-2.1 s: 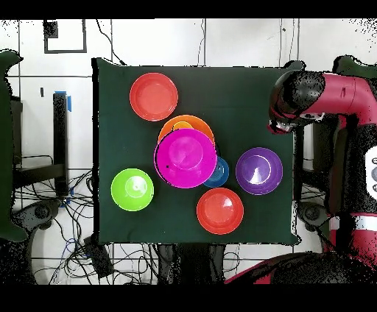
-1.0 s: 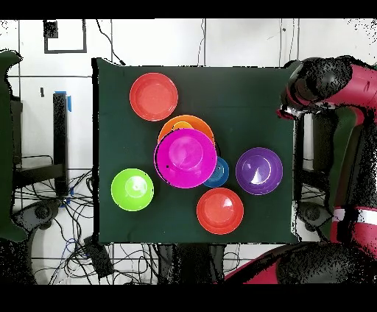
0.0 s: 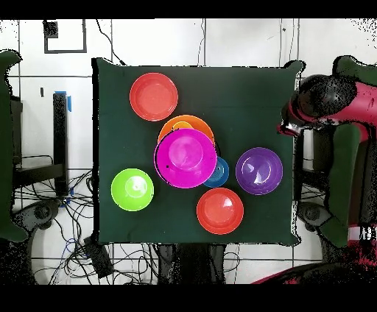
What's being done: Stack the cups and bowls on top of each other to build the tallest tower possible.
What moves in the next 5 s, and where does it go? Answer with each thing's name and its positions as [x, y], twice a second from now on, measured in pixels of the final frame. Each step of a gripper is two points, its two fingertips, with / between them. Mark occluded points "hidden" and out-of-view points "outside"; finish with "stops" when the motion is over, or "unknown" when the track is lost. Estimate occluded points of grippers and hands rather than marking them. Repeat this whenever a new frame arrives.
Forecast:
gripper: [281, 132]/[286, 121] [276, 134]/[281, 122] [271, 138]/[275, 127] [270, 138]/[274, 127] [268, 136]/[271, 125] [263, 138]/[267, 127] [260, 139]/[263, 128] [258, 139]/[262, 128] [255, 139]/[259, 129] [253, 138]/[256, 128] [251, 138]/[254, 127]

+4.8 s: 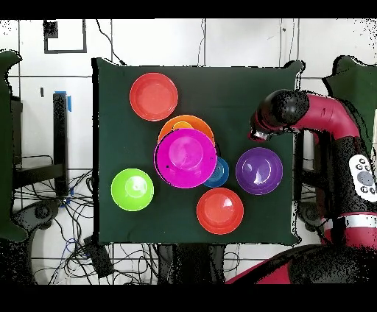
gripper: [251, 138]/[254, 127] [251, 138]/[254, 127] [251, 138]/[255, 127] [251, 138]/[255, 128] [253, 139]/[257, 129] [254, 142]/[258, 132] [252, 144]/[256, 134] [254, 142]/[255, 138] stops

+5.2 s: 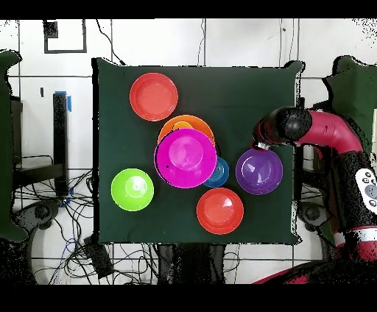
gripper: [253, 145]/[255, 137] [253, 146]/[256, 135] [253, 146]/[256, 135] [252, 146]/[255, 136] [251, 147]/[254, 137] [246, 150]/[249, 140] [246, 150]/[249, 140] [247, 150]/[250, 140] [252, 150]/[255, 140] [259, 150]/[262, 139] [265, 152]/[268, 142]

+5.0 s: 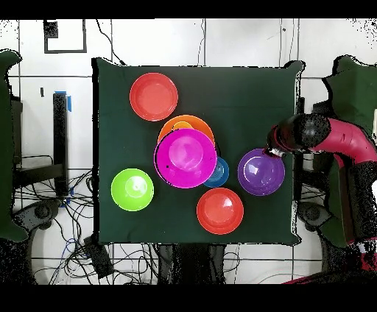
gripper: [265, 152]/[268, 142] [264, 157]/[268, 146] [258, 164]/[261, 154] [257, 162]/[260, 152] [254, 154]/[257, 144] [251, 154]/[254, 143] [251, 154]/[255, 144] [250, 156]/[253, 146] [251, 157]/[254, 147] stops

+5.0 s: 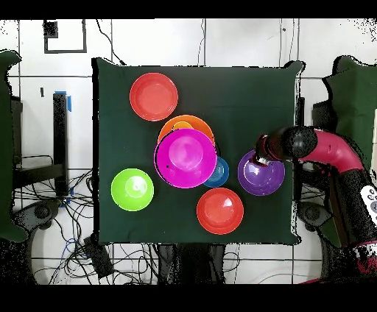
purple bowl: [262, 172] [262, 173] [262, 174] [260, 176] [252, 180] [252, 180] [253, 181] [254, 181] [260, 178] [265, 173] [270, 169]
red bowl: [220, 211] [220, 211] [220, 211] [218, 212] [209, 219] stops
gripper: [251, 160]/[254, 150] [249, 162]/[252, 152] [247, 163]/[250, 153] [250, 158]/[250, 158] [252, 159]/[252, 159] [252, 158]/[252, 158] [250, 160]/[250, 160] [252, 160]/[252, 160] [256, 157]/[256, 157] [262, 152]/[262, 152] [269, 147]/[269, 147]

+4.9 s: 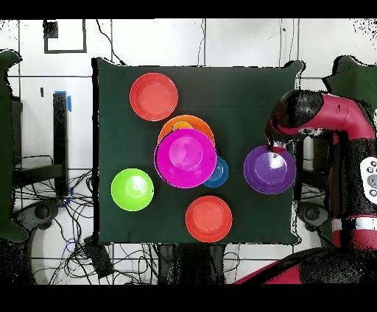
purple bowl: [270, 169] [273, 168] [279, 168] [277, 174] [271, 176] [264, 173] [263, 174] [265, 176] [261, 174] [253, 169] [247, 165]
gripper: [268, 148]/[268, 148] [272, 145]/[272, 145] [278, 144]/[278, 144] [276, 151]/[276, 151] [268, 152]/[268, 152] [260, 150]/[260, 150] [258, 150]/[258, 150] [260, 152]/[260, 152] [258, 149]/[258, 149] [254, 145]/[254, 145] [245, 135]/[245, 135]

